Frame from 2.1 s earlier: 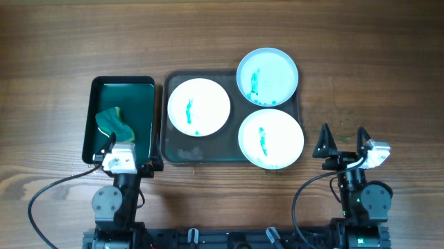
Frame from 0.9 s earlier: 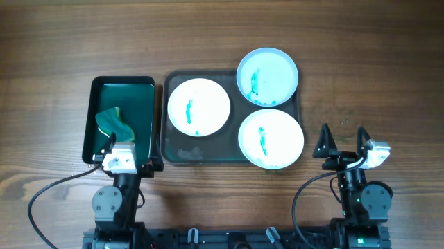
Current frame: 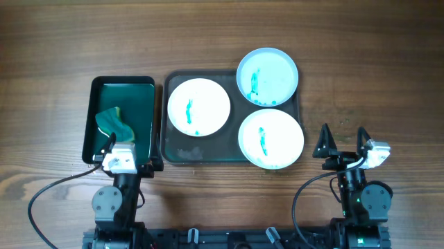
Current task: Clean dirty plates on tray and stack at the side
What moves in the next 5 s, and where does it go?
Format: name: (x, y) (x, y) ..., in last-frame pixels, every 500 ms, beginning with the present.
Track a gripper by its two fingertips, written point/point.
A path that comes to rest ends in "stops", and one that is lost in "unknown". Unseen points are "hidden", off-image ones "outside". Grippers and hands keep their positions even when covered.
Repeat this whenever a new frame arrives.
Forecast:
green and yellow sponge: (114, 125) (114, 125) (114, 125) (116, 128) (117, 131) (119, 133) (120, 135) (143, 112) (186, 115) (196, 116) (197, 115)
robot's left gripper: (115, 134)/(153, 135) (115, 134)/(153, 135) (99, 125)/(142, 124) (136, 107)/(170, 105) (109, 129)/(139, 112) (105, 134)/(135, 116) (112, 129)/(125, 122) (125, 96)/(125, 96) (190, 108)/(191, 108) (183, 119)/(183, 119) (187, 110)/(187, 110)
robot's right gripper: (326, 125)/(359, 128) (326, 125)/(360, 128) (321, 103)/(358, 102) (283, 92)/(310, 92) (229, 108)/(238, 107) (226, 108)/(226, 108) (225, 108)/(225, 108) (225, 107)/(225, 107) (227, 109)/(227, 109) stops

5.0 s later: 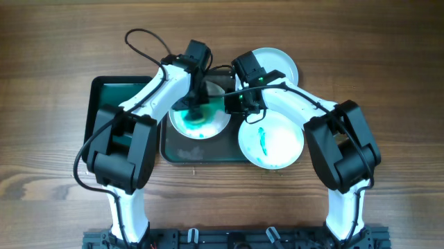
green and yellow sponge: (196, 114) (200, 119) (160, 112) (134, 106) (139, 105) (154, 101) (156, 99) (159, 98) (159, 98) (159, 98) (178, 108)
white plate: (200, 111) (200, 112) (207, 102) (214, 94) (234, 109) (343, 87) (340, 98) (337, 109) stops
white plate: (271, 138) (271, 138) (271, 138) (271, 138) (271, 138) (271, 139) (271, 140) (271, 141) (271, 142) (231, 127) (214, 126)
robot's left gripper: (191, 107)/(191, 107) (206, 104)/(206, 104) (128, 93)/(128, 93) (126, 93)/(126, 93) (130, 93)/(130, 93) (148, 85)/(148, 85) (153, 84)/(153, 84) (153, 84)/(153, 84) (153, 84)/(153, 84) (153, 84)/(153, 84) (174, 96)/(174, 96)
robot's right gripper: (228, 110)/(228, 110) (228, 110)/(228, 110) (234, 101)/(235, 101) (235, 85)/(235, 85) (251, 83)/(252, 83) (366, 117)/(366, 117) (324, 129)/(333, 134) (295, 138)/(301, 138) (301, 144)/(307, 144) (264, 127)/(264, 127) (240, 122)/(243, 122)

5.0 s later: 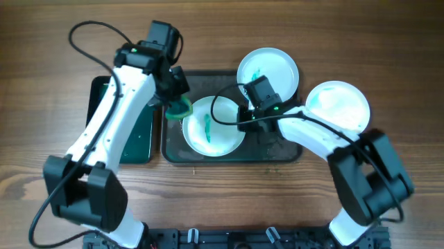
green and yellow sponge: (178, 108) (195, 121) (204, 138) (192, 136) (196, 133) (171, 110) (148, 108) (144, 109) stops
white plate: (214, 126) (211, 127) (211, 129) (206, 128) (208, 126) (212, 126) (220, 96) (230, 100) (278, 97) (338, 110) (338, 110)
robot's left gripper: (174, 96)/(174, 96) (193, 111)/(193, 111) (221, 136)/(221, 136) (191, 129)/(191, 129) (186, 126)/(186, 126) (189, 114)/(189, 114) (138, 97)/(138, 97) stops
robot's right gripper: (240, 122)/(243, 122) (239, 124)/(240, 124) (240, 125)/(241, 125) (237, 126)/(238, 127) (236, 126)/(237, 126) (240, 125)/(240, 125) (252, 100)/(252, 100) (243, 84)/(243, 84) (293, 100)/(293, 100) (361, 125)/(370, 134) (300, 62)/(316, 65)

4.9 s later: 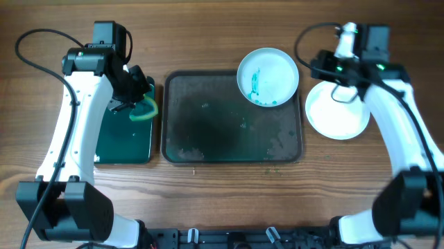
green and yellow sponge: (144, 109) (144, 108) (150, 108) (176, 117) (203, 132) (223, 134) (205, 129) (219, 129) (172, 120) (133, 105) (134, 105)
light blue plate: (268, 77) (268, 77) (235, 105) (223, 120) (221, 121) (221, 122) (219, 121) (220, 121) (224, 116) (242, 99) (246, 83)
robot's left gripper: (137, 97)/(137, 97) (137, 96)/(137, 96) (139, 96)/(139, 96) (182, 105)/(182, 105) (201, 123)/(201, 123) (229, 126)/(229, 126) (198, 122)/(198, 122) (217, 121)/(217, 121) (160, 100)/(160, 100) (127, 94)/(127, 94) (128, 94)/(128, 94)
robot's right gripper: (312, 63)/(328, 67) (295, 74)/(297, 74) (261, 101)/(261, 101) (251, 121)/(251, 121) (249, 122)/(249, 122) (249, 122)/(249, 122) (247, 123)/(247, 123) (248, 123)/(248, 123) (252, 123)/(252, 123) (273, 97)/(274, 97) (266, 83)/(266, 83)

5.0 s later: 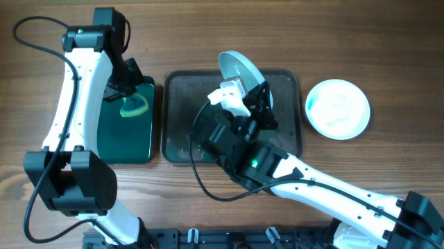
green and yellow sponge: (134, 105) (134, 106) (134, 106) (132, 111) (131, 113) (129, 115) stops
light blue plate: (246, 83) (228, 111) (322, 97) (335, 106) stops
robot's left gripper: (128, 94)/(128, 94) (128, 95)/(128, 95) (128, 95)/(128, 95) (128, 100)/(128, 100) (122, 103)/(122, 103) (114, 112)/(125, 109) (92, 101)/(128, 93) (88, 95)/(125, 87) stops
robot's right gripper: (266, 83)/(266, 83) (260, 104)/(260, 104) (370, 102)/(370, 102) (357, 124)/(359, 126) (360, 105)/(376, 117) (339, 99)/(363, 112) (330, 91)/(362, 97) (336, 119)/(377, 121) (328, 113)/(369, 102) (287, 145)/(321, 120) (292, 141)/(328, 124)

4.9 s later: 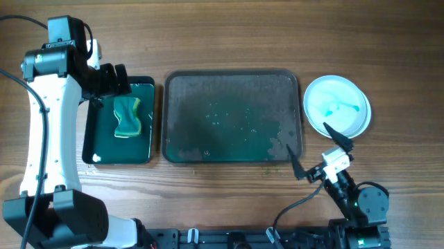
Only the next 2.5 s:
robot's left gripper: (88, 95)/(125, 87) (88, 95)/(125, 87) (96, 59)/(139, 56) (112, 120)/(151, 122) (121, 132)/(158, 134) (121, 132)/(158, 134)
robot's right gripper: (288, 146)/(322, 124) (297, 138)/(334, 123) stops

